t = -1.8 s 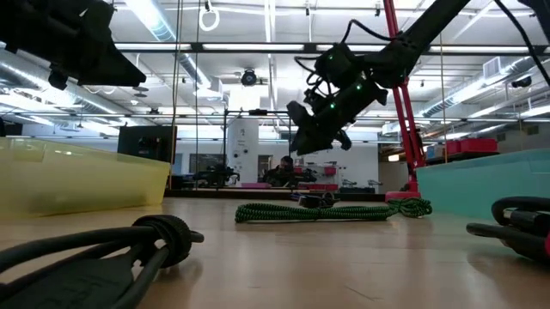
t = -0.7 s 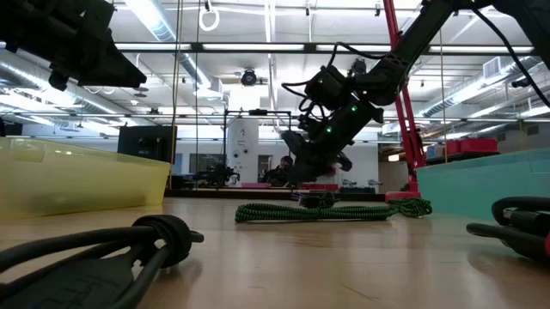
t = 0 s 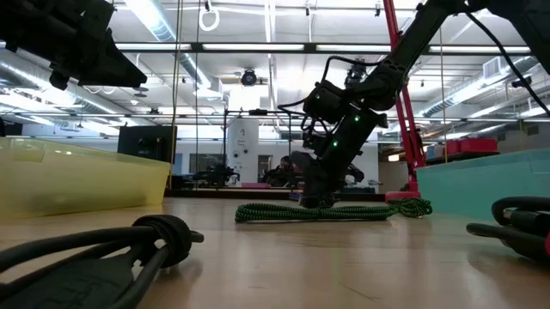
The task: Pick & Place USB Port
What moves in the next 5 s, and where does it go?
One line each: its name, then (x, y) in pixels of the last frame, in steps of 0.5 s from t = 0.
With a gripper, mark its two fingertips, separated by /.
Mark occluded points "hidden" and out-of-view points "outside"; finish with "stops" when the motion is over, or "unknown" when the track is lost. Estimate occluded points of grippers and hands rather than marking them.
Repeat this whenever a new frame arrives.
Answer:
dark purple cable bundle: (304, 197) (294, 197) (235, 133) (187, 27) hidden hidden hidden (163, 21) (117, 21) (115, 94) (43, 109)
robot's left gripper: (141, 83)/(146, 79) (141, 83)/(146, 79) (143, 78)/(149, 73) (171, 18)/(174, 9) outside outside outside outside outside (141, 97)/(141, 96) (52, 119)/(52, 118)
robot's right gripper: (302, 200)/(312, 201) (300, 204)/(301, 204) (243, 125)/(243, 125) (198, 24)/(198, 24) outside outside outside outside/(233, 6) (256, 61)/(260, 64) (250, 57)/(254, 61) (252, 59)/(256, 62)

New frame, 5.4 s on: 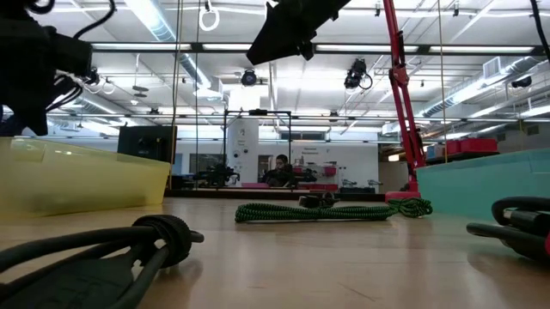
dark purple cable bundle: (36, 112) (45, 131) hidden hidden hidden hidden hidden hidden hidden hidden hidden
green braided cable bundle: (408, 207) (408, 207) (408, 207) (408, 207) (408, 207) (408, 207) (406, 207) (405, 207) (394, 194) (347, 127) (315, 30)
robot's left gripper: (39, 133)/(39, 133) (42, 140)/(42, 137) (104, 105)/(103, 97) (158, 86)/(153, 76) (180, 100)/(179, 92) (187, 95)/(186, 86) (187, 94)/(186, 86) (187, 95)/(186, 87) (188, 95)/(186, 87) (200, 83)/(202, 77) outside
robot's right gripper: (249, 55)/(253, 60) (247, 53)/(251, 57) (246, 55)/(249, 61) (291, 97)/(294, 103) (370, 156)/(377, 157) (392, 180)/(400, 181) (399, 191)/(411, 190) (400, 214)/(412, 215) (415, 209)/(416, 209) (355, 130)/(355, 130) (313, 22)/(313, 22)

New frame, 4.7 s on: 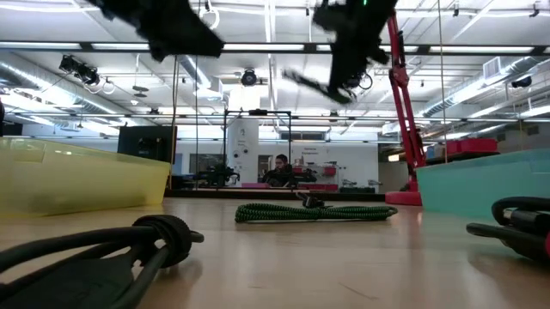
green braided cable bundle: (321, 88) (310, 9) (296, 2) (284, 2) (277, 2) (272, 3) (258, 12) (160, 60) (77, 108) hidden hidden
robot's left gripper: (219, 53)/(222, 46) outside outside outside outside outside outside (166, 50)/(166, 49) (88, 107)/(89, 106) (64, 136)/(65, 136) (66, 140)/(73, 139)
robot's right gripper: (329, 87)/(329, 87) outside outside outside outside outside outside (323, 25)/(324, 32) (328, 21)/(329, 28) (312, 23)/(313, 30) (297, 56)/(299, 62)

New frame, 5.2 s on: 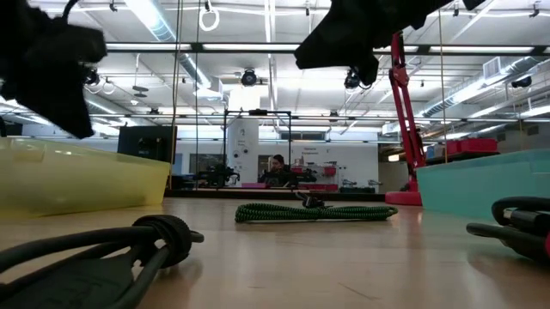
green braided cable bundle: (314, 213) (314, 213) (314, 213) (315, 213) (316, 213) (317, 214) (324, 214) (326, 214) (290, 200) (226, 93) (76, 61)
robot's left gripper: (83, 137)/(91, 135) (188, 98)/(186, 85) (260, 146)/(263, 139) (281, 199)/(284, 206) (297, 188)/(304, 188) (305, 189)/(315, 187) (302, 219)/(311, 220) (296, 241)/(297, 242) (281, 196)/(281, 196) (218, 93)/(218, 93) (82, 60)/(82, 60)
robot's right gripper: (296, 56)/(298, 64) (290, 44)/(292, 52) (285, 41)/(287, 48) (325, 21)/(327, 28) (356, 27)/(357, 33) (355, 27)/(357, 33) (355, 27)/(357, 33) (355, 26)/(357, 32) (359, 34)/(360, 39) (367, 64)/(369, 68) (361, 55)/(363, 60)

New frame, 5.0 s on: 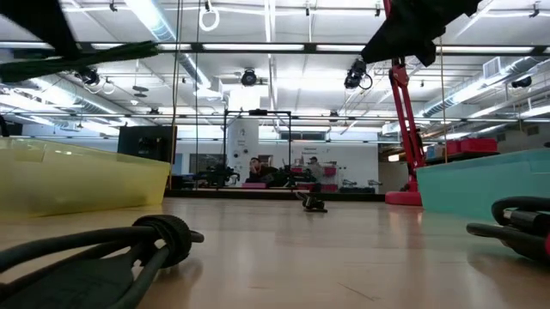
robot's left gripper: (82, 60)/(82, 60) (52, 123)/(52, 123) (58, 131)/(65, 130) (99, 106)/(107, 101) (126, 74)/(131, 66) (131, 66)/(135, 57) (130, 69)/(133, 59) stops
robot's right gripper: (361, 55)/(363, 60) (355, 42)/(357, 48) (355, 41)/(356, 47) (317, 58)/(319, 64) (291, 130)/(299, 140) (291, 180)/(301, 185) (306, 190)/(317, 193) (306, 190)/(317, 193) (301, 200)/(312, 204) (307, 205)/(318, 208) (328, 212)/(339, 213)

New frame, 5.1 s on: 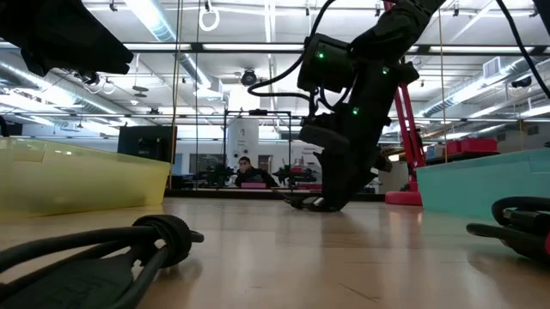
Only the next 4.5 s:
black USB hub: (309, 203) (311, 203) (336, 160) (413, 117) (501, 102) (537, 117) hidden hidden hidden hidden
robot's right gripper: (326, 211)/(338, 212) (337, 213)/(338, 213) (347, 161)/(347, 161) (441, 107)/(441, 107) outside outside outside outside outside outside

